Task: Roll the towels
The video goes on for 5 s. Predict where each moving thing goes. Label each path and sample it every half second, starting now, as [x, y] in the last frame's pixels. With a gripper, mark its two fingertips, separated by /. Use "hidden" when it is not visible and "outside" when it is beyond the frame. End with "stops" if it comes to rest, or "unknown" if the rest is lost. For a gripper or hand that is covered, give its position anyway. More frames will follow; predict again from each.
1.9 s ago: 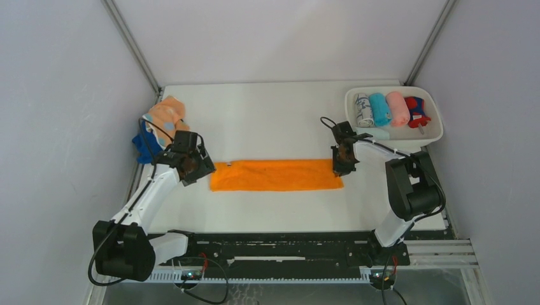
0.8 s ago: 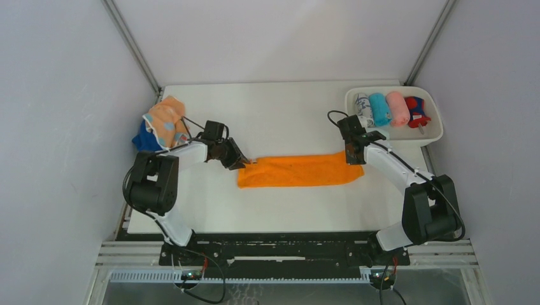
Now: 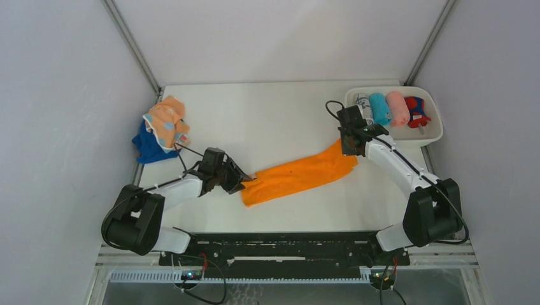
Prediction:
orange towel: [300, 176] [285, 178] [280, 180] [276, 183] [272, 185] [271, 186] [271, 185] [273, 183] [274, 181] [271, 180] [269, 179]
robot's left gripper: [245, 185]/[251, 179] [238, 178]/[246, 172] [236, 190]/[243, 185] [240, 191]/[242, 189] [242, 191]/[244, 190] [242, 192]/[244, 190] [232, 193]/[238, 188] [243, 182]/[249, 177] [253, 190]/[256, 187] [247, 184]/[252, 179] [249, 171]/[252, 167]
robot's right gripper: [350, 152]/[351, 151] [318, 152]/[318, 151] [300, 156]/[300, 156] [274, 166]/[274, 166] [255, 178]/[256, 178] [252, 184]/[254, 182] [255, 187]/[260, 184] [283, 176]/[288, 176] [290, 177]/[294, 180] [288, 164]/[291, 166] [272, 152]/[276, 155]

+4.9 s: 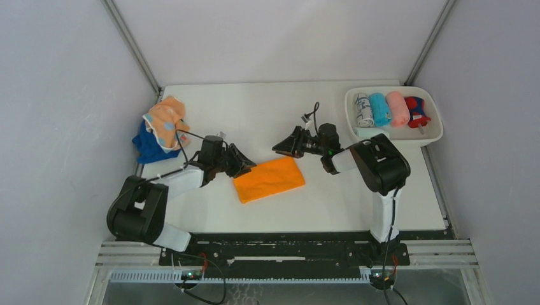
orange towel: [269, 179] [269, 179] [265, 180] [264, 180] [265, 179] [265, 179] [264, 181] stops
robot's left gripper: [251, 169]/[255, 164] [247, 169]/[250, 165] [241, 169]/[247, 161] [237, 178]/[242, 171] [237, 178]/[241, 172] [235, 181]/[242, 174] [241, 191]/[248, 187] [233, 198]/[240, 192] [227, 181]/[235, 175] [232, 176]/[239, 172] [253, 147]/[267, 145]
robot's right gripper: [273, 148]/[275, 150] [277, 153]/[280, 157] [273, 152]/[276, 155] [252, 167]/[255, 169] [264, 170]/[268, 173] [276, 171]/[279, 174] [276, 171]/[279, 174] [279, 176]/[282, 179] [275, 159]/[278, 160] [278, 169]/[283, 171] [278, 195]/[285, 193]

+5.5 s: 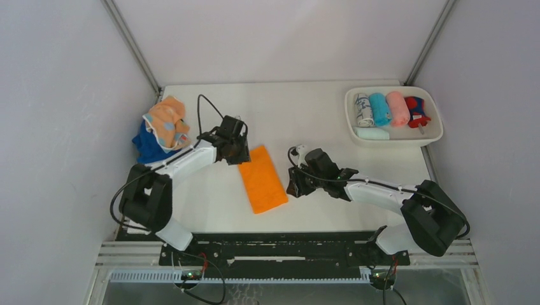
orange towel: [263, 179] [262, 171] [261, 162] [260, 162] [258, 163] [257, 164] [256, 165] [256, 166] [255, 171] stops
robot's left gripper: [242, 161]/[250, 160] [249, 152]/[256, 152] [249, 137]/[265, 140] [215, 168]/[233, 158] [203, 186]/[218, 172] [210, 194]/[225, 179] [212, 194]/[226, 180] [214, 194]/[227, 179] [221, 194]/[233, 180] [226, 194]/[234, 185] [231, 190]/[231, 190]
robot's right gripper: [287, 192]/[294, 188] [286, 196]/[293, 191] [269, 192]/[277, 182] [259, 193]/[265, 182] [240, 201]/[246, 190] [243, 198]/[248, 187] [248, 202]/[252, 193] [251, 196]/[252, 194] stops

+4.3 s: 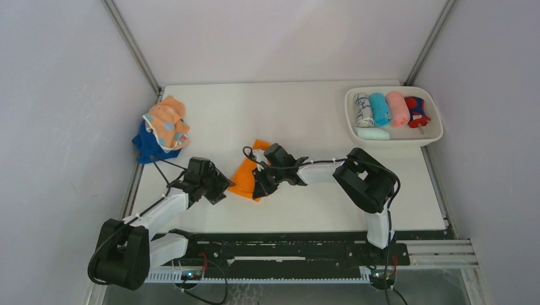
robot's left gripper: [225, 195]/[234, 184] [230, 191]/[232, 188] [230, 191]/[230, 191] [231, 190]/[231, 190] [230, 189]/[230, 189] [229, 188]/[229, 188] [229, 186]/[231, 184] [223, 188]/[234, 175] [229, 198]/[238, 185] [236, 194]/[242, 184] [239, 188]/[245, 179]
robot's right gripper: [253, 198]/[253, 197] [252, 198]/[252, 197] [246, 202]/[250, 196] [242, 204]/[245, 194] [245, 204]/[248, 195] [247, 204]/[248, 201] [252, 197]/[253, 197] [260, 193]/[260, 193] stops

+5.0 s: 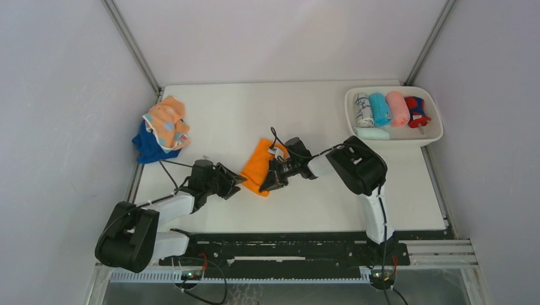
robot's left gripper: [239, 187]/[245, 179] [242, 184]/[247, 176] [243, 183]/[244, 181] [232, 190]/[238, 181] [227, 200]/[235, 187] [234, 194]/[240, 184] [235, 190]/[241, 181] [237, 185]/[243, 176] [240, 182]/[244, 175] stops
robot's right gripper: [260, 190]/[261, 190] [260, 189]/[260, 189] [260, 189]/[260, 189] [259, 189]/[260, 189] [260, 188]/[260, 188] [260, 187]/[260, 187] [259, 187]/[260, 187] [259, 187]/[259, 187] [259, 187]/[259, 187] [257, 179]/[262, 177] [255, 189]/[259, 182]

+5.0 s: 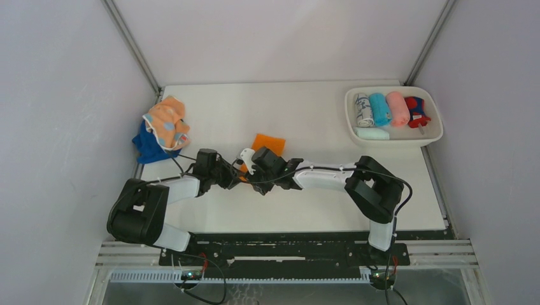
orange towel: [263, 162] [263, 161] [262, 161] [262, 160] [262, 160] [262, 159] [263, 162] [264, 165] [265, 168] [263, 171] [259, 173]
robot's left gripper: [242, 180]/[245, 175] [242, 180]/[245, 175] [242, 180]/[245, 175] [242, 180]/[245, 175] [242, 180]/[245, 175] [242, 180]/[245, 175] [242, 180]/[245, 175] [237, 185]/[242, 179] [231, 194]/[239, 181] [240, 186]/[246, 176] [244, 182]/[244, 182]

